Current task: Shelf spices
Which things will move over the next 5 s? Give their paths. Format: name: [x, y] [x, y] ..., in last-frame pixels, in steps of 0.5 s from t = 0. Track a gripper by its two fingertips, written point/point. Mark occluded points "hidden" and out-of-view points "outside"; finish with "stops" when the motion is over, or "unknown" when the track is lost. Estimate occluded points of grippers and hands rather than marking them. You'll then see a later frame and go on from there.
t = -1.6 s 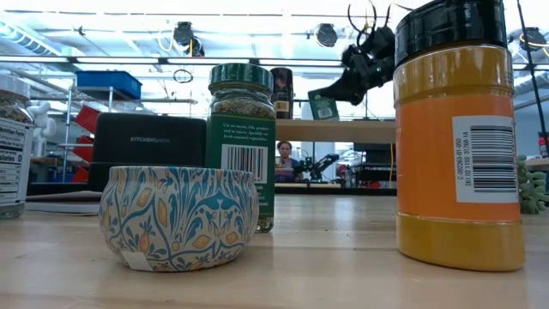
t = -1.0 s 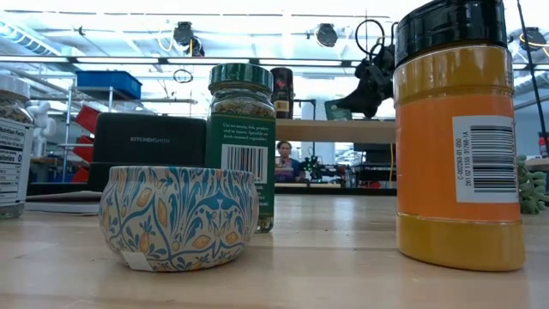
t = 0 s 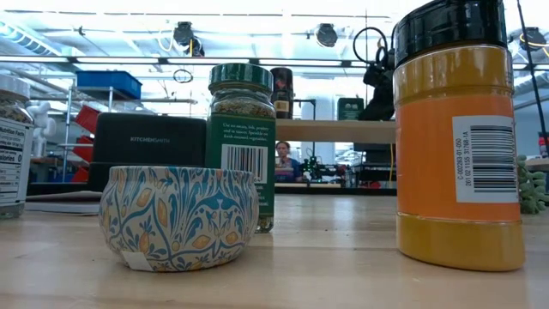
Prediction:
black spice canister: [281, 94] [281, 94] [281, 94] [281, 94] [283, 94] [289, 96] [296, 98] [301, 100] [307, 101] stops
robot's left gripper: outside outside outside [262, 35]/[270, 34] [268, 72]/[276, 71] [278, 90]/[288, 91] [285, 96]/[294, 97] [291, 105]/[300, 107] [299, 107]/[308, 110] [298, 109]/[308, 112] [295, 113]/[303, 118]
robot's right gripper: [358, 117]/[357, 123] [360, 104]/[358, 112] [360, 60]/[356, 71] [337, 30]/[330, 40] [341, 32]/[332, 45] [343, 34]/[333, 46] [349, 42]/[338, 55] [342, 55]/[332, 67] [342, 55]/[332, 67] [342, 56]/[332, 67] [346, 59]/[336, 71]

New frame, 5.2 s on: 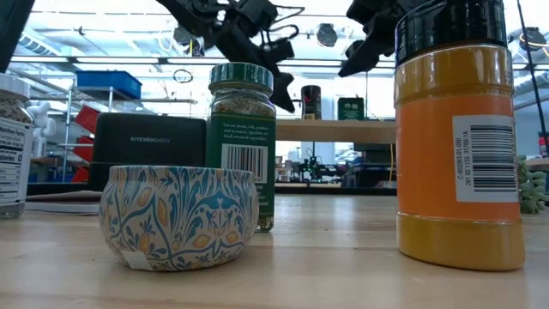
robot's left gripper: [287, 106]/[294, 109] [274, 79]/[280, 80] [268, 85]/[270, 83] [252, 58]/[247, 49] [224, 29]/[209, 8] [111, 58]/[81, 37] [1, 36]/outside outside [3, 72]/outside [20, 84]/outside [28, 109]/outside
robot's right gripper: [351, 62]/[340, 74] [358, 66]/[346, 79] [371, 55]/[353, 72] [393, 36]/[364, 59] [412, 21]/[374, 52] outside/[368, 31] outside/[366, 24] outside/[370, 10] outside/[369, 13] outside/[374, 10] outside/[374, 10]

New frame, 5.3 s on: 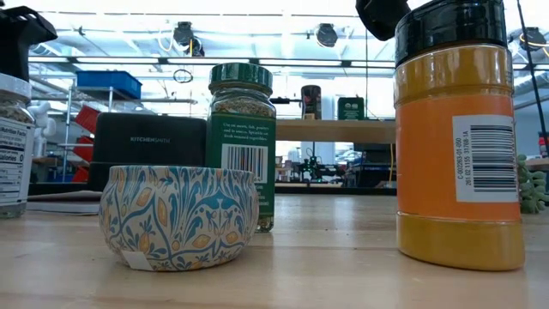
white-lidded bagel seasoning jar: [9, 146] [13, 146] [54, 101] [122, 54] [190, 27] [236, 13] [260, 23] [270, 21] [277, 20] [279, 23] [282, 26]
robot's left gripper: [24, 107]/outside [27, 105]/outside [71, 72]/[37, 58] [140, 24]/[120, 5] [199, 0]/outside outside outside outside outside outside outside
robot's right gripper: outside/[370, 12] outside/[370, 12] outside outside outside outside outside outside/[268, 16] outside/[265, 4] outside/[261, 12] outside/[260, 11]

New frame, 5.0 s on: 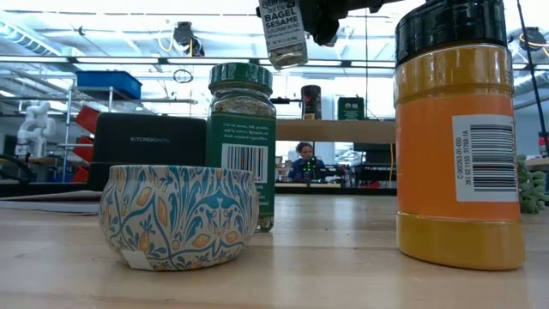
white-lidded bagel seasoning jar: [282, 26] [288, 18] [303, 8] [327, 8] [352, 23] [373, 40] [377, 63] [382, 86] [387, 98] [391, 100] [392, 101]
robot's left gripper: outside outside outside outside [280, 2]/outside [274, 12]/outside [269, 4]/outside [270, 4]/outside [276, 11]/outside [278, 5]/outside [278, 5]/outside
robot's right gripper: outside/[260, 11] outside/[262, 3] outside outside outside/[362, 4] [354, 34]/[361, 39] [360, 59]/[367, 64] [366, 77]/[373, 81] [371, 87]/[379, 92] [375, 96]/[383, 100] [373, 100]/[383, 105]

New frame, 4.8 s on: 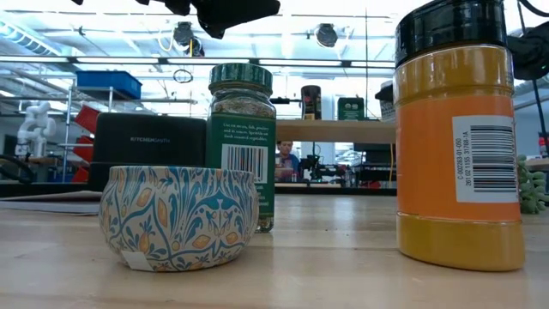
robot's right gripper: [375, 98]/[383, 102] [374, 98]/[384, 103] [385, 72]/[396, 78] [397, 38]/[403, 48] [395, 51]/[397, 61] [396, 74]/[397, 79] [399, 98]/[399, 98] [392, 101]/[392, 101] [391, 120]/[391, 120] [395, 122]/[395, 122] [395, 126]/[395, 126]

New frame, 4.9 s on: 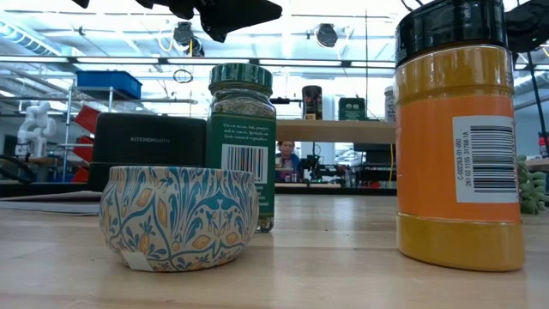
robot's left gripper: [280, 9]/outside [279, 7]/outside [279, 7]/outside [279, 7]/outside [279, 10]/outside [279, 9]/outside [279, 9]/outside [257, 2]/outside outside [261, 50]/[231, 8] [262, 97]/[223, 59]
robot's right gripper: [394, 124]/[394, 124] [391, 121]/[391, 121] [391, 120]/[391, 120] [391, 111]/[391, 111] [396, 111]/[396, 111] [399, 111]/[399, 111] [396, 107]/[396, 107] [402, 92]/[402, 92] [401, 81]/[401, 81] [404, 75]/[404, 75] [405, 74]/[405, 74]

